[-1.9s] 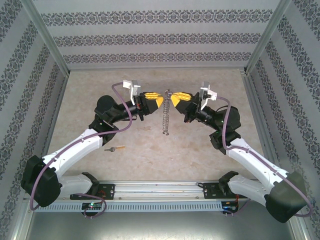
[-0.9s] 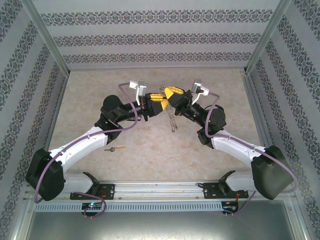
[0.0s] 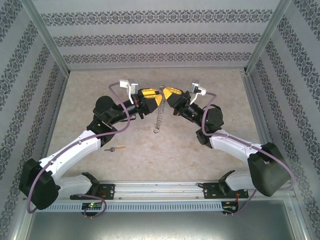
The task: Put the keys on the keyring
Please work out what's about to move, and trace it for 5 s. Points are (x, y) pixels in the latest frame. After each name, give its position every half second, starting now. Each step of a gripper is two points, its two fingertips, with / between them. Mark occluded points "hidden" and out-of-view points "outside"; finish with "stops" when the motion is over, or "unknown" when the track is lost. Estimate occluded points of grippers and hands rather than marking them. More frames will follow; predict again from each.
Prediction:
metal hoop with keyrings: (160, 109) (163, 101) (163, 101) (161, 108) (162, 107) (163, 103) (166, 108) (165, 121) (165, 125) (166, 123) (166, 120)
robot's left gripper: (159, 92)/(161, 96) (158, 86)/(160, 89) (160, 87)/(161, 89) (161, 88)/(161, 89) (161, 88)/(161, 88) (161, 89)/(161, 89) (164, 96)/(164, 96) (166, 103)/(166, 103) (166, 112)/(166, 113) stops
robot's right gripper: (165, 90)/(165, 89) (165, 90)/(165, 90) (165, 90)/(165, 90) (164, 90)/(164, 90) (165, 89)/(165, 89) (165, 89)/(165, 89) (180, 89)/(181, 87) (178, 105)/(181, 101) (174, 114)/(177, 109) (169, 116)/(171, 112) (168, 114)/(168, 114)

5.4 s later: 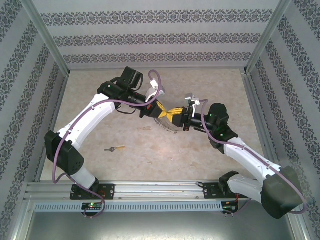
metal hoop with keyrings: (167, 118) (167, 127) (165, 128) (166, 121) (169, 119) (171, 116) (170, 115) (170, 115) (171, 119) (168, 120) (169, 121)
robot's left gripper: (166, 114)/(166, 114) (167, 115)/(167, 115) (167, 113)/(167, 113) (162, 102)/(165, 109) (165, 98)/(166, 101) (170, 99)/(171, 102) (172, 100)/(173, 103) (173, 102)/(173, 102) (173, 105)/(173, 105) (167, 108)/(167, 108) (169, 106)/(169, 106)
robot's right gripper: (167, 115)/(168, 113) (168, 116)/(169, 113) (168, 114)/(168, 114) (172, 110)/(173, 110) (177, 104)/(177, 104) (175, 103)/(175, 103) (175, 102)/(175, 102) (175, 102)/(175, 101) (192, 102)/(197, 99) (186, 110)/(191, 108) (181, 112)/(186, 109)

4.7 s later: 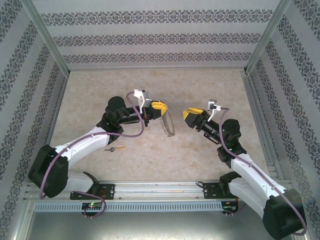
metal hoop with keyrings: (167, 121) (170, 121) (163, 130) (163, 131) (164, 134) (166, 132) (167, 127) (168, 124) (169, 122) (166, 125) (166, 124)
robot's left gripper: (167, 107)/(167, 107) (170, 104)/(170, 104) (166, 116)/(166, 116) (165, 119)/(165, 119) (165, 119)/(165, 119) (160, 108)/(164, 118) (161, 104)/(164, 109) (167, 107)/(168, 111) (169, 109)/(169, 112) (169, 110)/(169, 115) (170, 111)/(170, 115)
robot's right gripper: (184, 111)/(188, 109) (180, 112)/(185, 108) (177, 114)/(180, 110) (170, 120)/(172, 115) (167, 119)/(167, 118) (172, 116)/(172, 116) (175, 113)/(175, 113) (174, 111)/(174, 111) stops

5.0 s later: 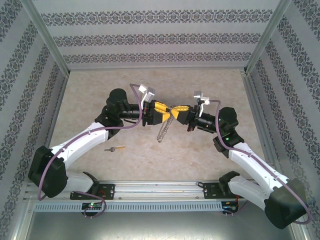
metal hoop with keyrings: (166, 124) (168, 126) (167, 127) (162, 124) (167, 121) (166, 122) (165, 125) (167, 124) (166, 126) (167, 127) (167, 131)
robot's left gripper: (170, 111)/(170, 115) (171, 111)/(171, 112) (169, 114)/(169, 114) (165, 113)/(165, 113) (165, 110)/(165, 111) (166, 111)/(166, 111) (168, 111)/(168, 111) (168, 112)/(168, 112) (168, 112)/(168, 112) (170, 114)/(170, 114) (168, 121)/(168, 121)
robot's right gripper: (172, 110)/(172, 110) (172, 110)/(172, 110) (183, 104)/(188, 99) (189, 113)/(195, 113) (188, 118)/(195, 118) (187, 118)/(194, 119) (187, 117)/(197, 118) (187, 114)/(196, 113) (185, 115)/(190, 113) (181, 115)/(184, 112) (179, 120)/(181, 117)

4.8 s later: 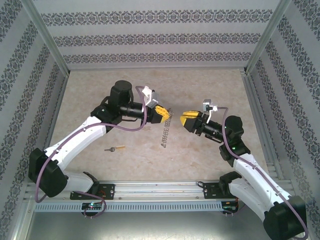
metal hoop with keyrings: (167, 127) (166, 135) (165, 138) (164, 138) (167, 133) (169, 128) (172, 125) (175, 124) (166, 124) (173, 126) (171, 127)
robot's left gripper: (169, 116)/(169, 117) (167, 125)/(167, 125) (167, 125)/(167, 125) (167, 124)/(167, 126) (163, 104)/(165, 110) (164, 109)/(166, 112) (168, 114)/(168, 116) (172, 119)/(172, 120) (170, 120)/(171, 123) (165, 119)/(165, 122) (164, 117)/(165, 120)
robot's right gripper: (180, 117)/(183, 114) (174, 123)/(175, 120) (168, 127)/(169, 124) (168, 126)/(168, 125) (170, 121)/(170, 121) (173, 118)/(173, 118) (174, 115)/(174, 115) (172, 113)/(172, 113) (171, 112)/(171, 112) (173, 114)/(173, 114) (173, 117)/(173, 117)

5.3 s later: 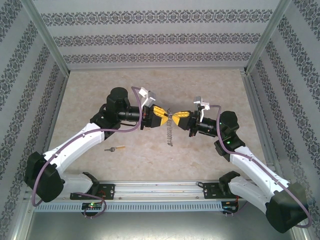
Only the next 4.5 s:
metal hoop with keyrings: (170, 127) (172, 130) (169, 131) (165, 132) (166, 134) (168, 134) (170, 134) (170, 130) (170, 125) (170, 122)
robot's left gripper: (168, 116)/(168, 119) (170, 114)/(170, 117) (169, 116)/(169, 119) (169, 116)/(169, 120) (169, 119)/(170, 122) (170, 122)/(170, 122) (171, 122)/(171, 122) (171, 120)/(171, 120) (169, 107)/(169, 108) (170, 106)/(170, 107)
robot's right gripper: (173, 117)/(173, 117) (172, 117)/(173, 117) (172, 118)/(172, 118) (171, 121)/(171, 121) (171, 122)/(171, 122) (171, 122)/(171, 122) (183, 115)/(185, 110) (183, 116)/(185, 112) (179, 116)/(181, 113) (171, 118)/(172, 116)

